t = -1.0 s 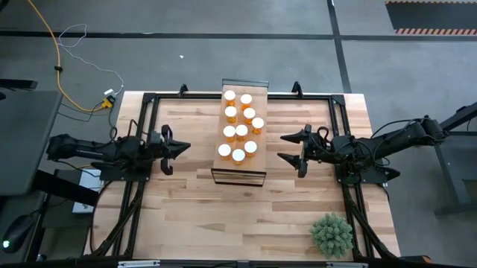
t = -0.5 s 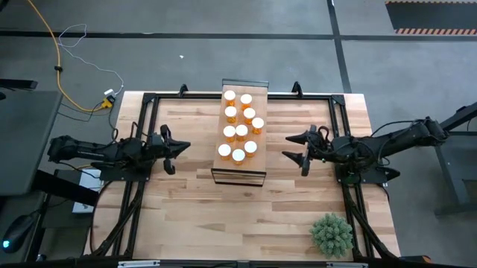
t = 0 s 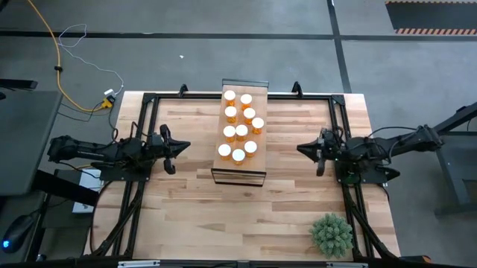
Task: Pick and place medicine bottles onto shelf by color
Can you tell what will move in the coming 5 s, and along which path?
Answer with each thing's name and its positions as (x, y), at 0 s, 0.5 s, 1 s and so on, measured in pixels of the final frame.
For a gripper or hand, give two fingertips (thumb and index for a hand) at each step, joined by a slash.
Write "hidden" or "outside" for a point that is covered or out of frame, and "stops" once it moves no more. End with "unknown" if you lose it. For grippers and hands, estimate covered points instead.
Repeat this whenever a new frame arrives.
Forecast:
hand on the left: outside outside outside outside outside (211, 197)/(206, 185) (215, 183)/(210, 173) (214, 191)/(205, 179) outside outside outside
hand on the right: outside outside outside outside outside (272, 209)/(277, 199) (269, 173)/(271, 164) (270, 161)/(274, 152) outside outside outside
robot's right gripper: (297, 148)/(297, 146) (303, 140)/(303, 140) (299, 143)/(299, 143) stops

